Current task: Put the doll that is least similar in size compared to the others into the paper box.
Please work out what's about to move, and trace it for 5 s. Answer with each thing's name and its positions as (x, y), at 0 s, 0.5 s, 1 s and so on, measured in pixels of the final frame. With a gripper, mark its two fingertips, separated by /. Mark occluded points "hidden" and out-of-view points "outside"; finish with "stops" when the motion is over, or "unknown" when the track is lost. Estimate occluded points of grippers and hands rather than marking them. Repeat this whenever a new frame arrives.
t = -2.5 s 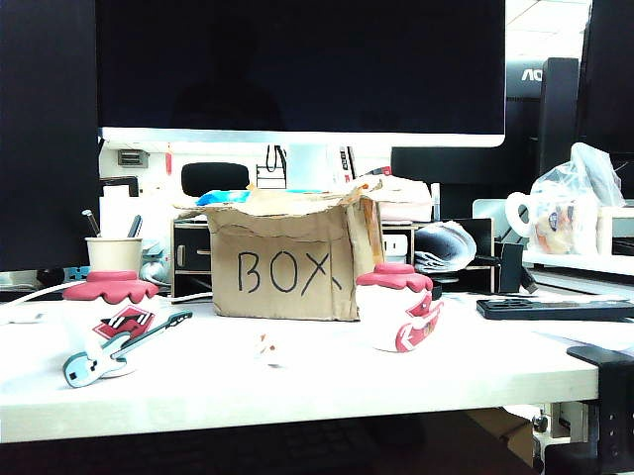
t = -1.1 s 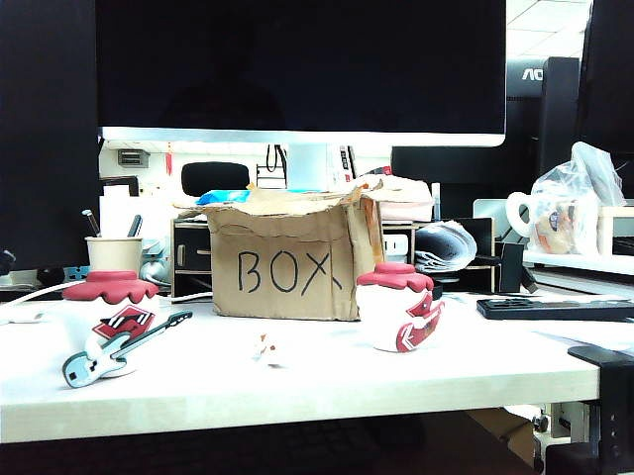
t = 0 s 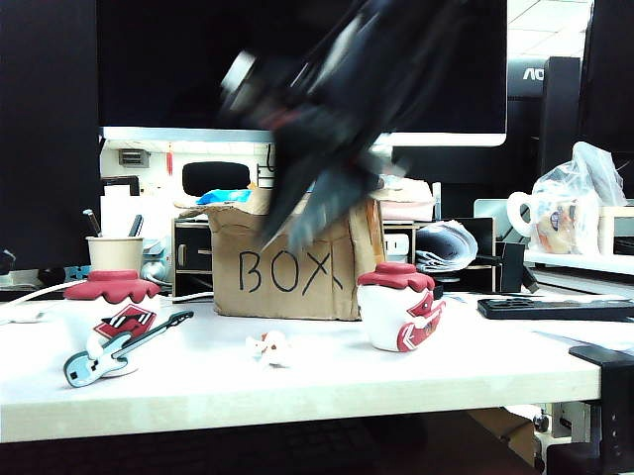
small white and brown dog figurine: (272, 350) (272, 350) (272, 350) (272, 350) (273, 351) (266, 352) (264, 352) (264, 285) (272, 184) (303, 162) (303, 169)
robot's left gripper: (17, 265)/(17, 265) (17, 266)/(17, 266) (17, 266)/(17, 266) (17, 266)/(17, 266) (17, 266)/(17, 266) (17, 266)/(17, 266) (17, 261)/(17, 261) outside outside stops
robot's right gripper: (260, 246)/(288, 252) (236, 318)/(310, 314) (237, 315)/(293, 312) (239, 355)/(297, 345) (233, 366)/(292, 357) (237, 365)/(281, 358) (242, 364)/(259, 361) (247, 295)/(264, 295) (228, 132)/(243, 137) (287, 152)/(299, 155) (294, 164)/(305, 167)

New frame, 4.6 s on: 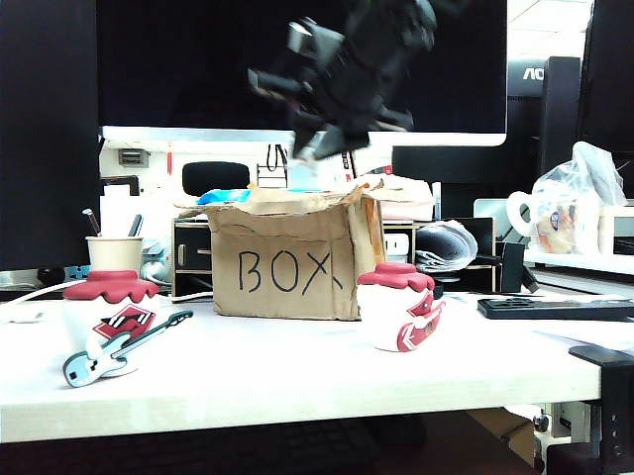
small white and brown dog figurine: (307, 158) (302, 171) hidden hidden hidden hidden hidden hidden hidden hidden hidden
robot's right gripper: (295, 156)/(307, 159) (294, 163)/(305, 166) (288, 164)/(318, 171) (348, 99)/(348, 99) outside outside stops

